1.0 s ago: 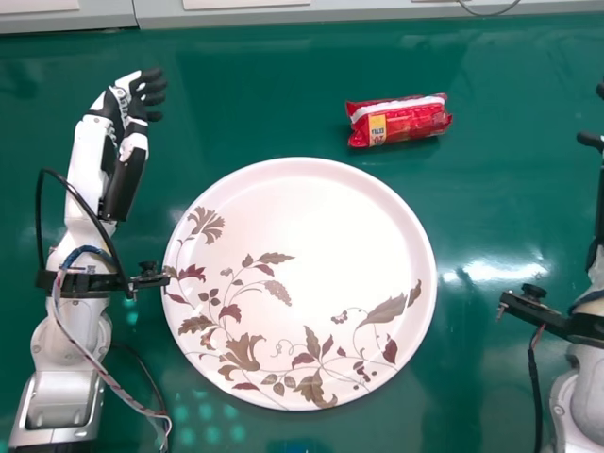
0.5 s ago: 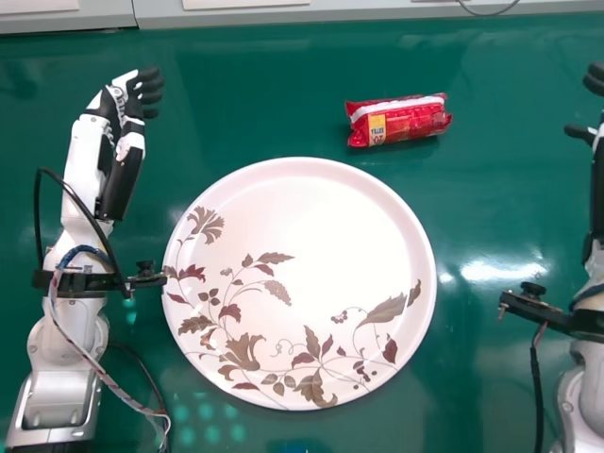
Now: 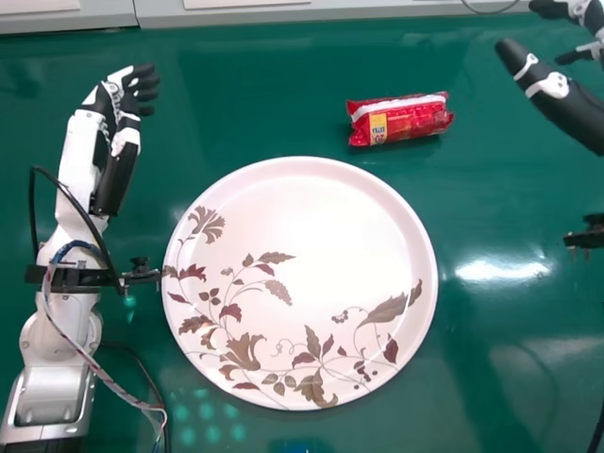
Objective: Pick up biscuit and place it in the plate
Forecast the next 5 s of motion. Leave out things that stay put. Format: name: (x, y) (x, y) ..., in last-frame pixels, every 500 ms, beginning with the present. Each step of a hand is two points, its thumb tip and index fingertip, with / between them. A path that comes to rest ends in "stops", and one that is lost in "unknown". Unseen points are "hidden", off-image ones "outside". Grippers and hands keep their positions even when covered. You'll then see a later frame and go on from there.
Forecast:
left robot hand: (130, 95)/(154, 68) (129, 93)/(154, 67) (129, 94)/(156, 69) (130, 97)/(155, 71) (130, 98)/(154, 72) (128, 101)/(153, 74) (129, 103)/(154, 76) (126, 106)/(150, 79) (120, 107)/(144, 79) (113, 107)/(137, 78) (105, 106)/(129, 77)
right robot hand: (498, 43)/(530, 6) (450, 76)/(487, 23) (428, 129)/(455, 73) (424, 137)/(446, 74) (408, 126)/(428, 65) (393, 136)/(409, 78) (393, 145)/(405, 89) (395, 150)/(406, 93) (391, 148)/(406, 93) (386, 143)/(407, 93) (382, 139)/(408, 94)

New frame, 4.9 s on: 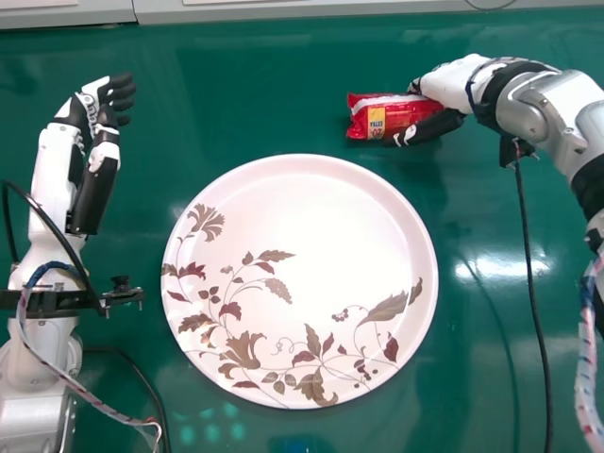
red biscuit packet: (397, 116) (395, 112) (385, 91) (363, 76) (316, 150) (299, 234) (302, 236) (295, 258) (292, 266) stops
left robot hand: (108, 106)/(131, 76) (98, 108)/(122, 79) (93, 106)/(118, 76) (95, 108)/(120, 81) (99, 107)/(124, 82) (104, 106)/(130, 81) (107, 105)/(131, 79) (111, 105)/(136, 79) (117, 110)/(141, 82) (132, 119)/(154, 92) (137, 121)/(159, 97)
right robot hand: (382, 141)/(409, 93) (381, 132)/(404, 92) (369, 106)/(395, 69) (345, 91)/(375, 50) (300, 171)/(323, 121) (287, 253)/(307, 205) (292, 254)/(312, 209) (306, 259)/(305, 185) (354, 197)/(354, 136) (447, 103)/(433, 87) (529, 84)/(507, 68)

